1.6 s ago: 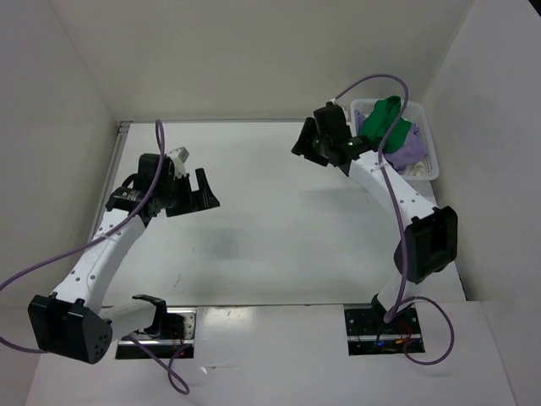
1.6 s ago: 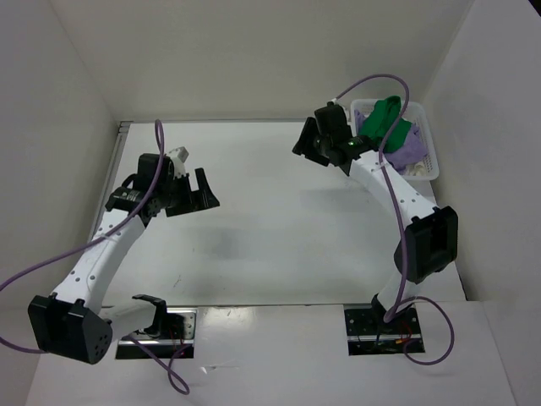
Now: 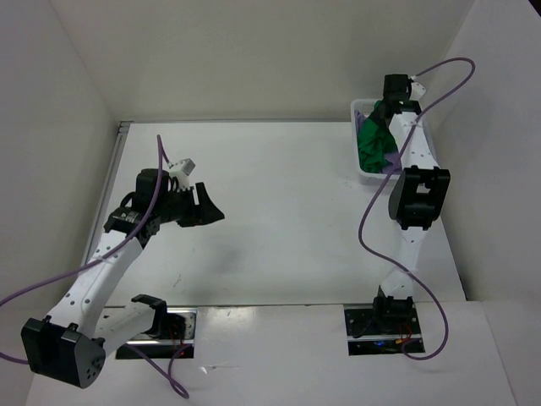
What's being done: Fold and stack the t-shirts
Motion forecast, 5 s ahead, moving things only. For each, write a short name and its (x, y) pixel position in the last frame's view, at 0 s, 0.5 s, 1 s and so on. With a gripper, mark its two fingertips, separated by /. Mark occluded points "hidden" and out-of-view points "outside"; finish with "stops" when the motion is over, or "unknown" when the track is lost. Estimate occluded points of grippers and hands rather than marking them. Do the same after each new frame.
green t-shirt: (378, 140) (350, 157) (321, 175) (293, 193) (291, 211) (291, 211) (291, 211) (291, 211) (292, 210) (299, 207) (307, 204)
robot's left gripper: (209, 217)/(224, 215) (210, 217)/(222, 215) (209, 212)/(221, 210) (195, 186)/(210, 181) (191, 193)/(208, 187) (209, 225)/(220, 222) (201, 222)/(213, 217) (197, 205)/(209, 200) (191, 176)/(204, 169) (201, 198)/(214, 191) (247, 228)/(267, 223)
robot's right gripper: (377, 121)/(386, 128) (380, 119)/(380, 119) (397, 73)/(397, 73) (345, 33)/(345, 33) (288, 113)/(288, 113) (281, 149)/(281, 149) (256, 226)/(262, 225) (249, 237)/(258, 235) (254, 234)/(254, 234) (289, 157)/(289, 157) (355, 127)/(355, 127)

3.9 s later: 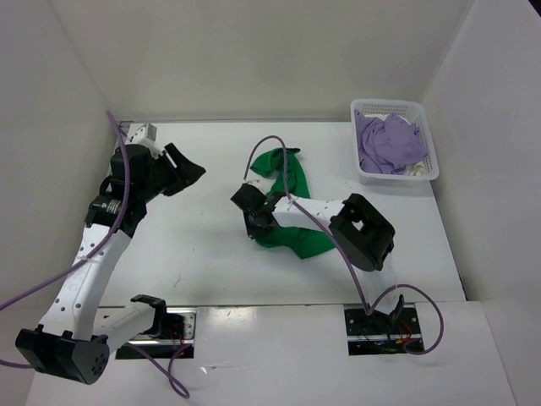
green t-shirt: (291, 211) (298, 207) (306, 204) (311, 202) (311, 202) (309, 202) (281, 173) (259, 151) (271, 153) (260, 115) (264, 144)
robot's left gripper: (190, 176)/(204, 169) (212, 205)/(227, 198) (251, 226)/(271, 219) (267, 233)/(285, 220) (260, 235)/(278, 221) (264, 229)/(271, 221) (263, 204)/(263, 204) (157, 85)/(157, 85) (159, 105)/(159, 105) (147, 61)/(147, 61) (145, 169)/(164, 155)
robot's right gripper: (255, 231)/(255, 231) (323, 130)/(323, 130) (355, 131)/(355, 131) (360, 145)/(360, 145) (357, 147)/(357, 147) (354, 148)/(354, 148) (347, 143)/(347, 143) (376, 45)/(376, 45) (337, 43)/(337, 43) (328, 24)/(328, 24) (330, 127)/(330, 127)

